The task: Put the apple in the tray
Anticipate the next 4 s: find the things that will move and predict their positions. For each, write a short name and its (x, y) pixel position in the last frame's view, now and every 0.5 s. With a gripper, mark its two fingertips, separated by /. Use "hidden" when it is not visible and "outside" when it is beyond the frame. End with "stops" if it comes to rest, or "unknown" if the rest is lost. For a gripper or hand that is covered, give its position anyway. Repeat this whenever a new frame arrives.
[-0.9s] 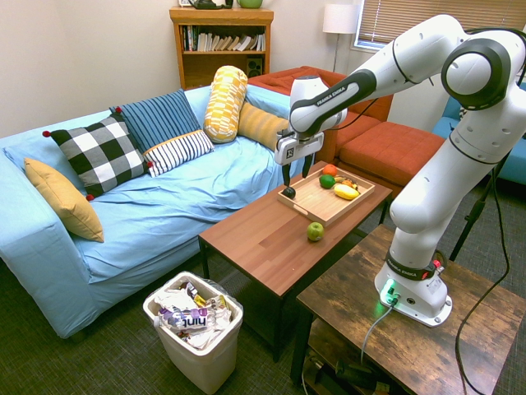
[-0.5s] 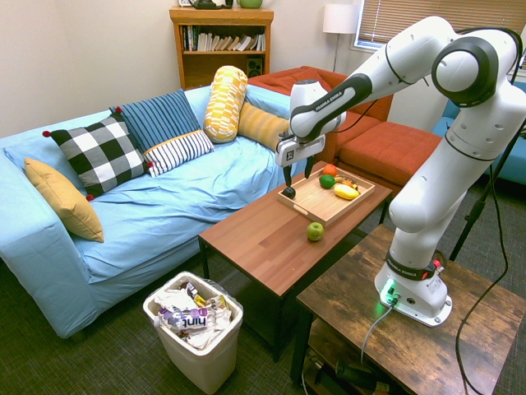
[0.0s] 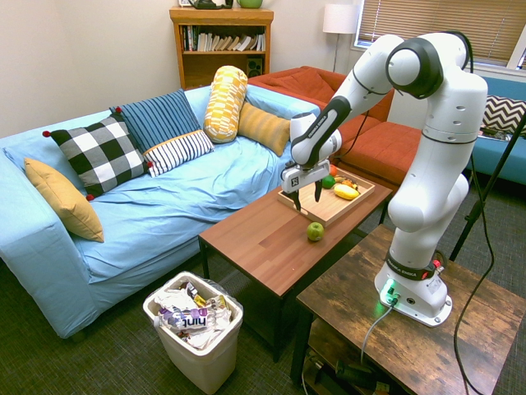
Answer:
green apple: (315, 231) (315, 231) (315, 231) (314, 228) (310, 216) (314, 187) (315, 188) (315, 194) (315, 197)
robot gripper: (298, 210)/(317, 202) (304, 223)/(322, 214) (308, 233)/(325, 225) (306, 232)/(323, 224) (303, 220)/(319, 212) (307, 190)/(323, 185) (307, 190)/(323, 185) (307, 196)/(323, 191) (307, 200)/(323, 195)

